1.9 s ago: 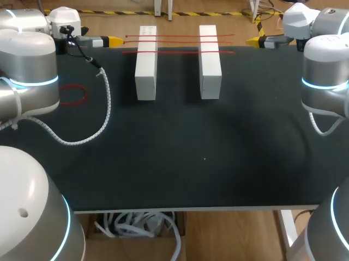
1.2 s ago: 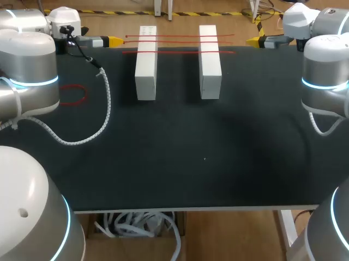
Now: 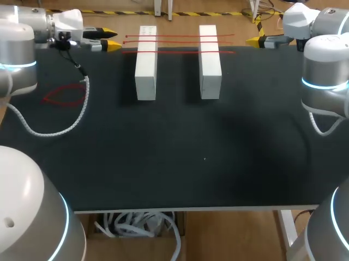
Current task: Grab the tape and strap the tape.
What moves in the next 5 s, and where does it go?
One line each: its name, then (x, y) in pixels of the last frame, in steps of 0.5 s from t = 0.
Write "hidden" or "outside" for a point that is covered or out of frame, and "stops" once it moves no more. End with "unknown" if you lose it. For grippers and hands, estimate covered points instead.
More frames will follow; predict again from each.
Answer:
red zip tie: (179, 52) (179, 52) (179, 52) (179, 52) (179, 52) (179, 52) (181, 50) (182, 40) (189, 29) (197, 18) (200, 8)
robot's left gripper: (115, 39) (121, 45) (125, 49) (122, 51) (121, 50) (121, 51) (124, 45) (123, 29) (138, 11) (143, 1) outside

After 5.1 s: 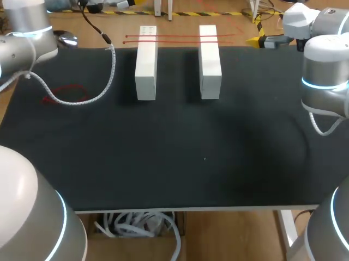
red zip tie: (201, 6) (204, 7) (209, 7) (211, 7) stops
robot's right gripper: (265, 28) (265, 28) (265, 28) (265, 28) (264, 29) (257, 34) (253, 32) (249, 31) (254, 27) (260, 26) (257, 25)

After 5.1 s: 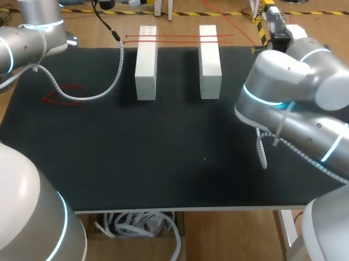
robot's right gripper: (259, 24) (253, 22) (253, 24) (254, 22) (252, 26) (257, 29) (257, 28) (257, 28) (255, 26) stops

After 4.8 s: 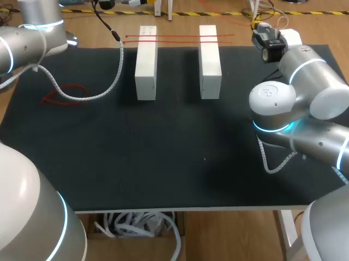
red zip tie: (215, 8) (216, 8) (217, 9) (216, 16) (217, 18) (218, 20) (219, 21) (220, 21) (221, 23) (222, 23) (223, 23)
robot's right gripper: (254, 26) (254, 25) (254, 24) (252, 22) (251, 20) (251, 21) (251, 22) (252, 22) (252, 21) (251, 19) (248, 16)

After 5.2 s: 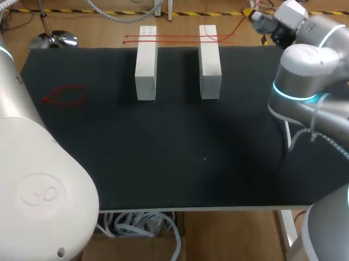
red zip tie: (224, 22) (225, 21) (226, 20) (229, 17) (232, 15) (233, 12) (233, 6) (232, 1) hidden hidden hidden
robot's right gripper: (248, 13) (247, 12) (247, 10) (248, 6) (250, 6) (250, 2) outside outside outside outside outside

